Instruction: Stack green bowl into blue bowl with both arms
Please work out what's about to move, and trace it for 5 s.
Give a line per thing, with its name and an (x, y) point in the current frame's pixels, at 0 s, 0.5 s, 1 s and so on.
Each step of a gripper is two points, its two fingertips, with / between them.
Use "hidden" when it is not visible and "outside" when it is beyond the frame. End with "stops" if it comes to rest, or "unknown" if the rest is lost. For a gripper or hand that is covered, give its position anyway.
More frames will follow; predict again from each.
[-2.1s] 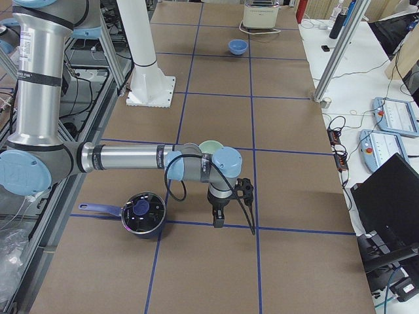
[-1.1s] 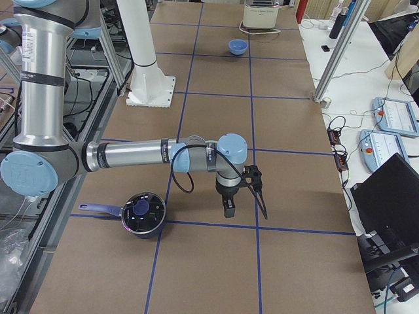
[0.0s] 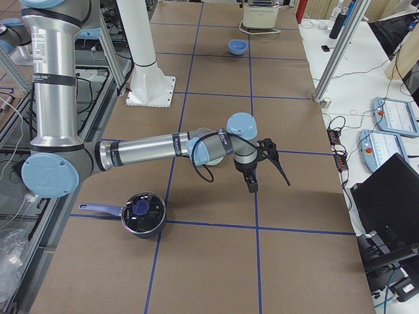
blue bowl: (238, 47) (238, 47) (238, 47) (237, 51) (235, 58) (234, 66) (227, 85) (224, 89) stops
robot's left gripper: (246, 3)/(241, 8) (240, 25)/(238, 30) (240, 37)/(239, 43) (240, 44)/(240, 44) (241, 44)/(240, 44) (234, 63)/(234, 64) (228, 80)/(228, 80) (225, 83)/(225, 84) (226, 80)/(225, 84) (231, 57)/(229, 64) (246, 16)/(242, 23)
robot's right gripper: (244, 171)/(252, 191) (243, 166)/(249, 185) (243, 166)/(249, 185) (243, 166)/(249, 185) (242, 166)/(248, 185) (242, 166)/(248, 185) (242, 166)/(248, 185) (242, 166)/(248, 185) (242, 166)/(248, 185) (242, 162)/(247, 181) (233, 150)/(235, 168)

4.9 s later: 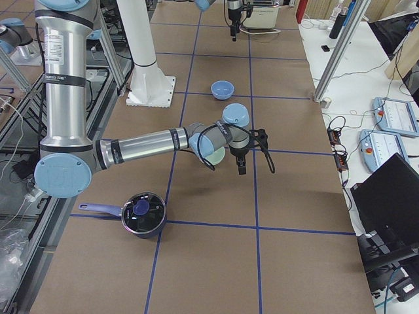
green bowl: (211, 152) (211, 152) (211, 152) (211, 152) (219, 132) (228, 111) (234, 93) (230, 91) (226, 89) (222, 87) (222, 88)
robot's left gripper: (241, 28)/(237, 35) outside outside outside outside outside stops
robot's right gripper: (237, 152)/(240, 170) (222, 147)/(223, 164) (211, 152)/(213, 166) (209, 158)/(210, 167) (210, 162)/(210, 163) (226, 138)/(226, 139) (232, 96)/(232, 96) (223, 86)/(223, 87) (220, 93)/(219, 93) (219, 94)/(219, 95) (222, 93)/(221, 96)

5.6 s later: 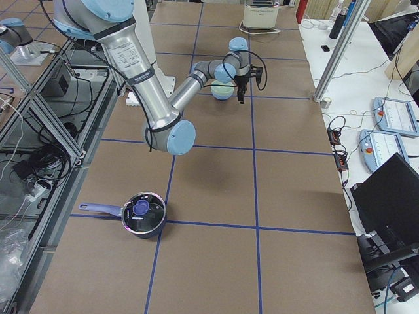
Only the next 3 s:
robot's right gripper: (244, 92)/(242, 103) (262, 123)/(264, 137) (252, 168)/(254, 186) (225, 204)/(223, 226) (218, 209)/(215, 232) (220, 201)/(218, 223) (220, 199)/(218, 221)

